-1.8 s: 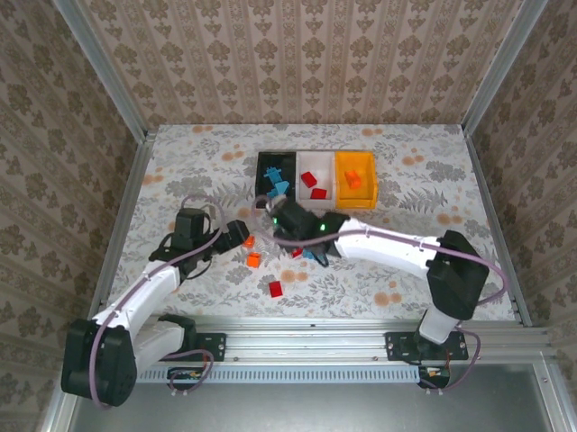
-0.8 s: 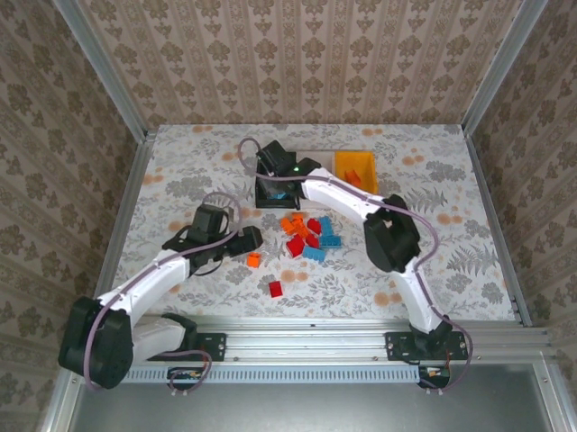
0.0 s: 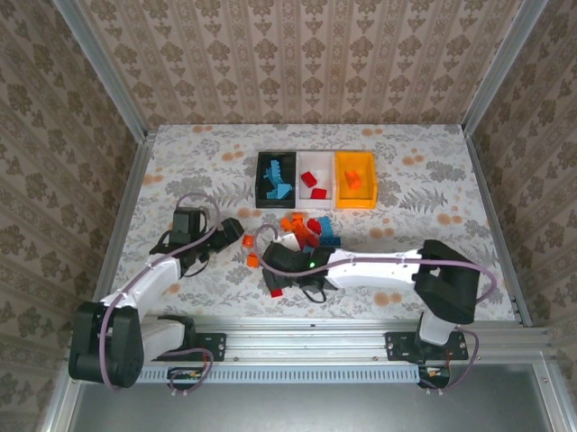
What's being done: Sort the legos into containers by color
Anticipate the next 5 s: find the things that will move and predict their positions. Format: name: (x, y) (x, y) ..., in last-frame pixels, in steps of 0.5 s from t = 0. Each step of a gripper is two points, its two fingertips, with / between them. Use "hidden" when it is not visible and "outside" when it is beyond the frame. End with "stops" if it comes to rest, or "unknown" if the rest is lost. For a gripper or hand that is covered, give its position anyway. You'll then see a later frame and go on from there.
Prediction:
red brick: (275, 289) hidden hidden hidden hidden (307, 193) stops
robot's left gripper: (217, 245)/(239, 230) (221, 245)/(242, 230) (221, 247)/(242, 231) (232, 246)/(253, 232) (238, 242)/(260, 230) (237, 245)/(259, 233) (240, 254)/(266, 253) (247, 256)/(260, 256) (264, 247)/(273, 249) (332, 180)/(340, 182) (359, 173)/(366, 176)
robot's right gripper: (273, 273)/(299, 264) (263, 288)/(283, 281) (271, 292)/(281, 287) (287, 229)/(297, 226) (307, 176)/(317, 174) (307, 182)/(322, 180) (333, 211)/(352, 207) (345, 214)/(361, 212) (354, 212)/(370, 211) (385, 221)/(401, 225) (389, 226)/(406, 231)

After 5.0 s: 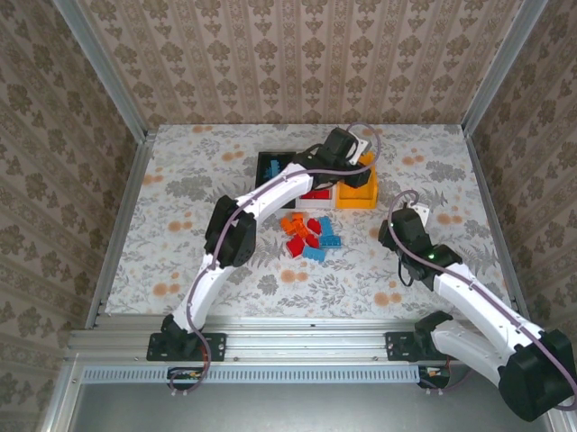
red brick: (298, 241) (298, 241) (298, 241) hidden hidden hidden hidden hidden hidden (314, 179) (314, 179)
robot's left gripper: (359, 173)/(366, 176) (356, 179)/(365, 183) (346, 171)/(367, 179) (235, 163)/(260, 153) (212, 215)/(234, 199) (213, 218)/(234, 202) (212, 221)/(234, 205) (224, 241)/(246, 226) (227, 242)/(249, 228) (238, 246)/(263, 235) (248, 239)/(273, 229)
robot's right gripper: (389, 226)/(406, 232) (394, 226)/(412, 233) (377, 227)/(396, 231) (299, 247)/(319, 237) (283, 247)/(299, 240) (274, 259)/(289, 251) (276, 255)/(285, 250) (310, 171)/(320, 169) (307, 176)/(322, 173) (308, 225)/(325, 217) (305, 255)/(321, 245)

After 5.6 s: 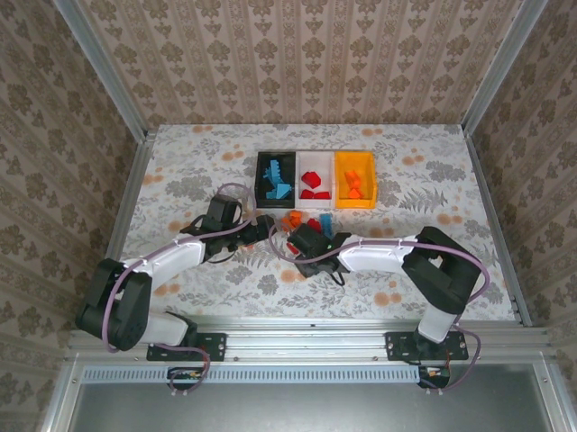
long blue brick: hidden hidden hidden (332, 242) (332, 242) hidden (314, 216) hidden hidden (267, 185) (267, 185)
robot's left gripper: (249, 238)/(273, 228) (238, 233)/(263, 223) (209, 243)/(232, 227) (209, 245)/(231, 229) (233, 245)/(255, 233) (261, 235)/(285, 228) (255, 234)/(279, 227) (214, 243)/(235, 226) (206, 256)/(225, 235) (211, 252)/(229, 232) (237, 246)/(260, 233)
robot's right gripper: (304, 263)/(315, 255) (299, 247)/(307, 241) (273, 182)/(281, 178) (266, 178)/(283, 169) (297, 208)/(314, 198) (327, 248)/(344, 239) (327, 241)/(335, 237) (280, 197)/(288, 193) (266, 181)/(275, 177) (286, 196)/(297, 191) (332, 222)/(346, 219)

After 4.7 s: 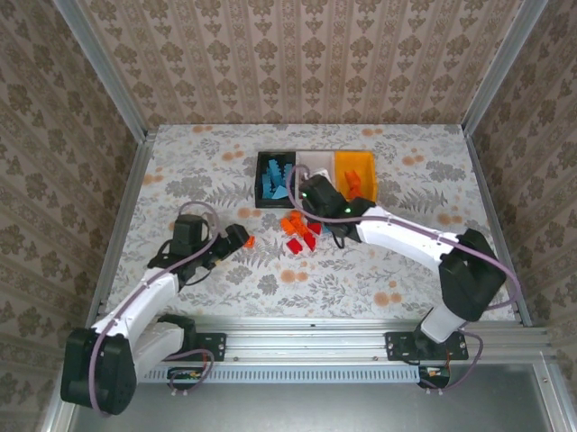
robot's left gripper: (225, 251)/(245, 235) (239, 246)/(262, 234) (238, 244)/(261, 232) (238, 244)/(261, 232) (237, 243)/(261, 232) (234, 243)/(258, 232) (216, 240)/(239, 224) (214, 244)/(236, 227) (230, 238)/(254, 230) (248, 238)/(271, 233) (249, 233)/(272, 229)
robot's right gripper: (311, 203)/(323, 199) (328, 224)/(343, 221) (318, 221)/(335, 218) (317, 221)/(334, 219) (331, 226)/(350, 224) (330, 225)/(340, 224) (287, 191)/(297, 189) (270, 170)/(285, 165) (287, 188)/(301, 184) (307, 247)/(321, 242) (308, 241)/(315, 238)

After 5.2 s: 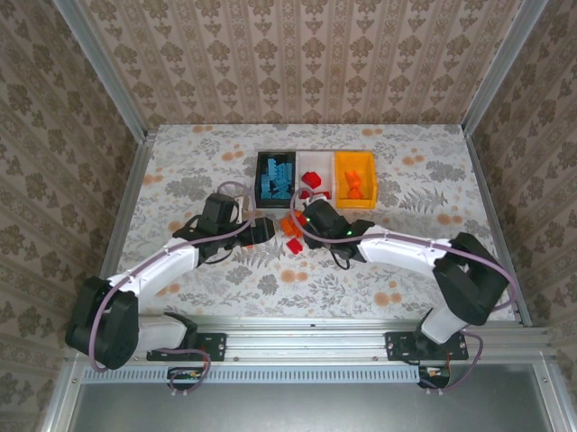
red brick: (294, 246) (294, 246) (294, 246) (294, 246) hidden hidden hidden hidden (324, 193) (324, 193) hidden
orange brick: (298, 228) (298, 228) (298, 228) (298, 228) hidden hidden (298, 228) (297, 228) (293, 228) (279, 229) (279, 229)
robot's left gripper: (248, 234)/(272, 229) (240, 234)/(265, 228) (237, 236)/(262, 230) (230, 246)/(255, 237) (230, 249)/(255, 239) (230, 249)/(255, 238) (249, 242)/(271, 232) (251, 236)/(272, 226) (251, 239)/(273, 229) stops
robot's right gripper: (309, 230)/(316, 228) (311, 176)/(319, 175) (307, 172)/(322, 169) (283, 240)/(302, 232) (287, 249)/(302, 241) (292, 242)/(300, 237) (315, 175)/(324, 173) (309, 179)/(325, 174) (303, 220)/(316, 216) (305, 223)/(313, 220) (311, 212)/(318, 210)

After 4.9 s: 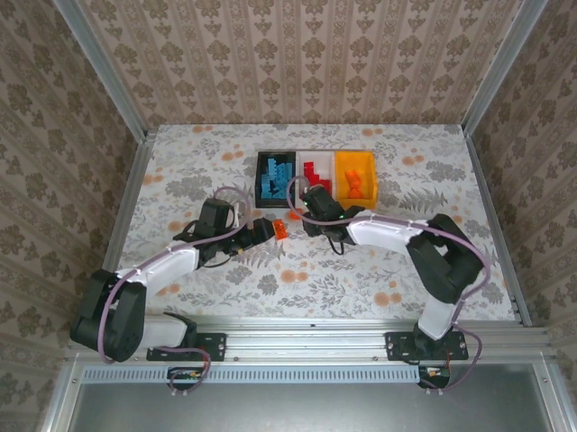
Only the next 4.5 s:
orange brick: (279, 229) (279, 229) (279, 229) (280, 230) (292, 225) (320, 208) (348, 191) (359, 185) stops
robot's left gripper: (251, 242)/(273, 232) (238, 237)/(260, 224) (236, 237)/(257, 224) (232, 245)/(254, 231) (228, 244)/(250, 231) (237, 243)/(259, 230) (272, 229)/(294, 222) (268, 232)/(291, 227) (226, 232)/(250, 220) (204, 249)/(227, 231)
robot's right gripper: (309, 220)/(316, 218) (314, 173)/(322, 171) (305, 182)/(321, 178) (275, 231)/(293, 225) (276, 227)/(284, 224) (288, 210)/(297, 208) (360, 169)/(369, 170) (351, 166)/(366, 167) (296, 188)/(316, 184) (251, 221)/(273, 218)

